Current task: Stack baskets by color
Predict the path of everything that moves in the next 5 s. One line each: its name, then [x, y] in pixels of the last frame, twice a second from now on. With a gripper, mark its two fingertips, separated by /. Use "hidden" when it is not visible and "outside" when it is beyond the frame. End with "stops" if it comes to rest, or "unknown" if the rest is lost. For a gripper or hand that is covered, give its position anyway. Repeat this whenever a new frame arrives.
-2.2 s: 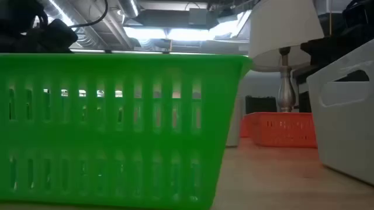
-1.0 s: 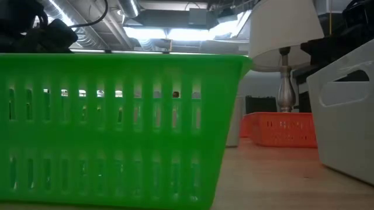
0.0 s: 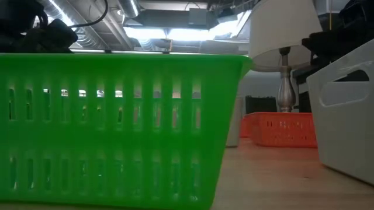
right gripper: [302, 40]/[303, 44] [309, 34]/[311, 37] [316, 36]/[321, 29] [323, 37]/[331, 20] [330, 38]/[341, 12] [326, 37]/[334, 12] [322, 35]/[328, 12] [311, 32]/[318, 17] [325, 35]/[333, 28] [353, 59]/[362, 55] [361, 85]/[371, 84]

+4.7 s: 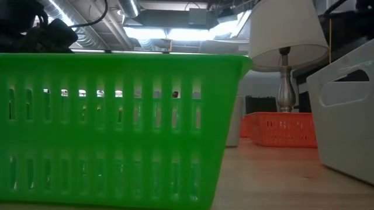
orange slotted basket: hidden hidden hidden hidden hidden hidden hidden [363, 93] [325, 34] [263, 25] [286, 68]
right gripper: [362, 73]/[372, 70] [359, 93]/[371, 93] [359, 96]/[371, 96] [359, 100]/[371, 100] [360, 107]/[371, 107] [364, 117]/[371, 117] [367, 120]/[370, 120] [366, 95]/[370, 95] [338, 25]/[341, 23] [268, 16]/[271, 16] [265, 65]/[268, 66]

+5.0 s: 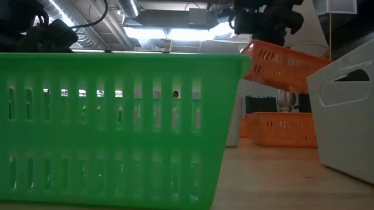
orange slotted basket: [286, 68] [288, 73] [289, 76] [290, 77] [294, 83] [297, 88] [297, 97] [295, 107] [293, 116] [294, 123] [294, 125]
right gripper: [265, 65]/[268, 66] [266, 74]/[269, 74] [266, 77]/[270, 78] [266, 79]/[270, 80] [266, 85]/[270, 85] [266, 91]/[270, 91] [266, 93]/[269, 93] [264, 94]/[268, 94] [260, 92]/[264, 93] [244, 84]/[248, 88] [239, 101]/[246, 104]

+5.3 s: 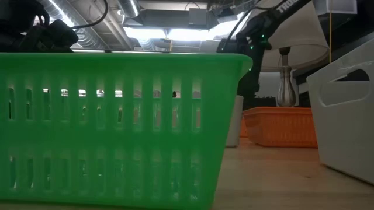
orange slotted basket: [257, 126] [257, 126] [257, 126] [257, 126] [256, 126] [246, 119] [256, 80] [280, 68] [296, 83] [295, 89] [293, 97]
right gripper: [237, 115]/[248, 117] [236, 117]/[247, 118] [235, 117]/[246, 119] [237, 120]/[245, 122] [241, 126]/[244, 127] [241, 115]/[243, 116] [256, 74]/[259, 76] [288, 66]/[291, 68] [309, 84]/[313, 86] [306, 87]/[310, 88] [303, 92]/[307, 94]

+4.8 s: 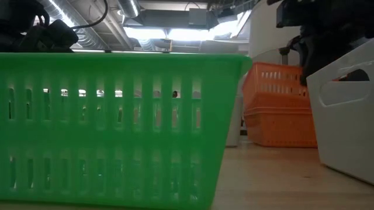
orange slotted basket: [293, 90] [293, 107] [293, 115] [294, 121] stops
right gripper: [302, 84]/[306, 86] [305, 105]/[309, 106] [302, 101]/[309, 103] [307, 72]/[318, 75] [321, 63]/[333, 66] [317, 87]/[329, 90] [313, 111]/[324, 113] [327, 90]/[340, 93] [341, 71]/[357, 72] [338, 82]/[356, 84] [334, 97]/[348, 99]

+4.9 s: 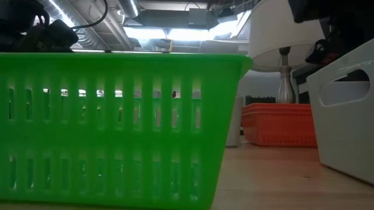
white bin with handles: [362, 114] [355, 114] hidden [341, 7] [239, 16] [183, 35] [191, 63] [198, 80] [198, 96] [201, 99] [203, 99]
white bin with handles: [188, 121] [188, 121] [188, 121] [188, 121] [188, 121] [188, 121] [188, 121] [192, 121] [194, 121] [198, 121] [201, 121]
right gripper: [336, 94]/[352, 96] [328, 108]/[333, 109] outside outside outside [182, 48]/[185, 49] [183, 67]/[187, 68] [193, 82]/[196, 83] [193, 80]/[199, 81] [173, 56]/[192, 55] [156, 58]/[177, 61]

